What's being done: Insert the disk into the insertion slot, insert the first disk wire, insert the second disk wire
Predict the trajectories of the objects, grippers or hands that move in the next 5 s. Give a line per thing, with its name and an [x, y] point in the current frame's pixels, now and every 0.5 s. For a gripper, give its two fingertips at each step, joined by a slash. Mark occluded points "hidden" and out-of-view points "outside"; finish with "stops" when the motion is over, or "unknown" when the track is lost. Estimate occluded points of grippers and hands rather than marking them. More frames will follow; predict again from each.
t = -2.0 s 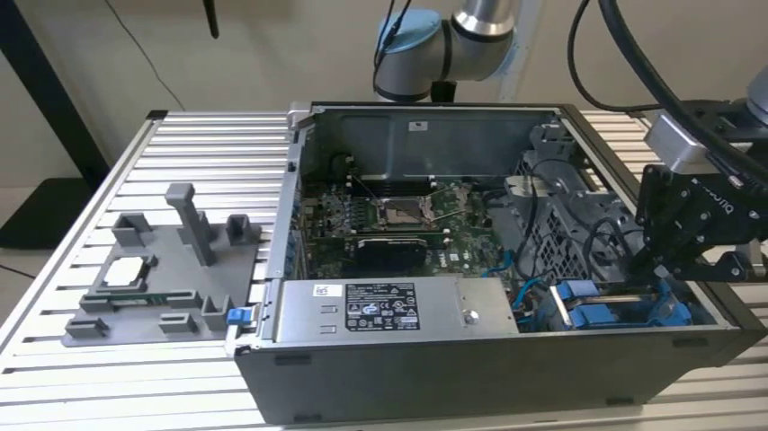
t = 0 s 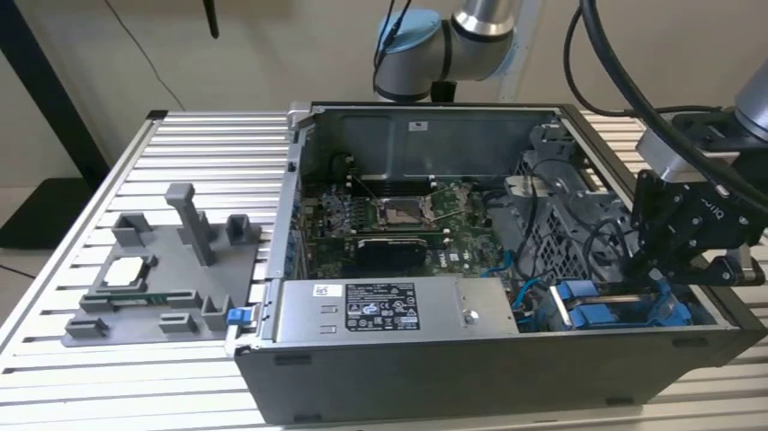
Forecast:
gripper: [633, 279]/[633, 279] [617, 239]/[665, 310] [620, 234]/[668, 306] [627, 224]/[678, 295] [637, 210]/[691, 282] [643, 200]/[700, 273] [644, 199]/[701, 272] [645, 199]/[702, 271] [648, 199]/[706, 271] [652, 199]/[710, 271] [657, 199]/[716, 271]

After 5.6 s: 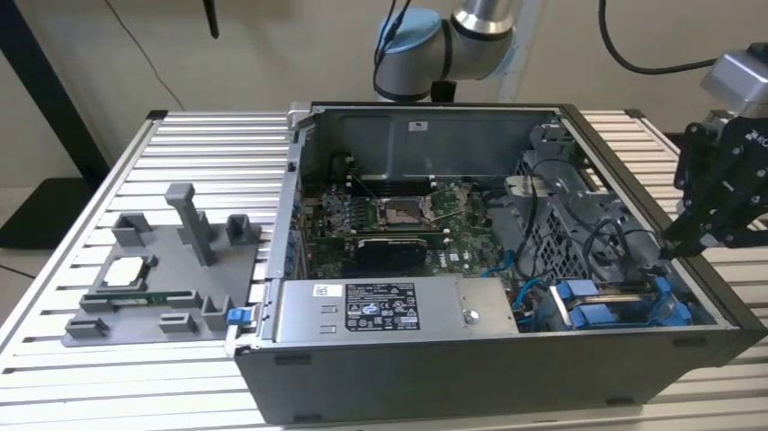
black disk cable: [613, 238] [613, 238] [613, 238] [613, 237] [613, 237] [613, 236] [613, 235] [612, 234] [612, 233] [609, 227] [603, 222]
gripper: [660, 203]/[718, 274] [658, 203]/[714, 274] [653, 204]/[707, 274] [650, 206]/[703, 275] [648, 205]/[699, 274] [662, 245]/[662, 245] [662, 247]/[662, 247] [662, 247]/[662, 247] [663, 244]/[663, 244] [665, 235]/[665, 235] [656, 227]/[656, 227]

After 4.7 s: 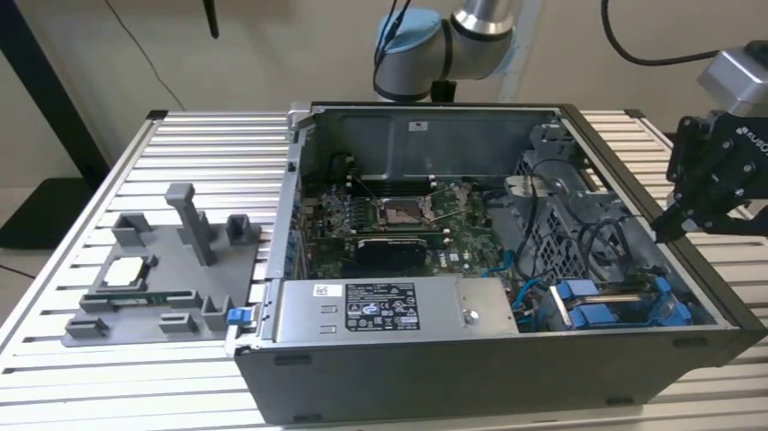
black disk cable: [607, 225] [600, 220] [593, 215] [583, 214] [574, 214] [572, 216] [571, 219] [570, 221] [569, 223] stops
gripper: [662, 232]/[662, 232] [652, 224]/[652, 224] [642, 218]/[642, 218] [631, 215]/[631, 215] [613, 215]/[613, 215] [607, 219]/[607, 219] [609, 226]/[609, 226] [610, 229]/[610, 229] [609, 231]/[609, 231] [606, 237]/[606, 237] [603, 244]/[603, 244]

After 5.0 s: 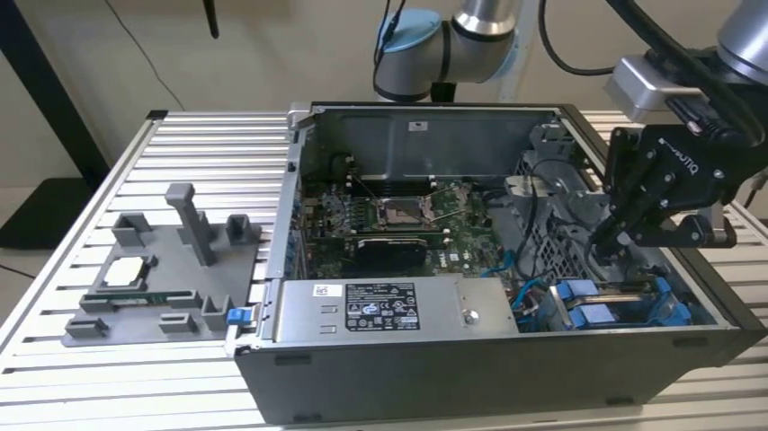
gripper: [603, 244]/[603, 244] [602, 246]/[602, 246] [602, 246]/[602, 246] [602, 247]/[602, 247] [601, 250]/[601, 250] [603, 254]/[603, 254] [608, 258]/[608, 258] [608, 261]/[608, 261] stops

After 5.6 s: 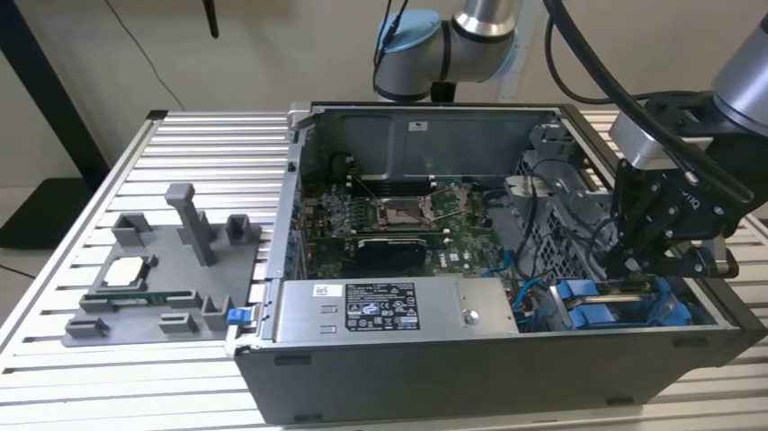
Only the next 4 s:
gripper: [613, 269]/[613, 269] [614, 271]/[614, 271] [614, 272]/[614, 272] [615, 272]/[615, 272] [616, 273]/[616, 273] [615, 275]/[615, 275] [609, 261]/[625, 289] [606, 227]/[651, 300] [612, 217]/[659, 291]

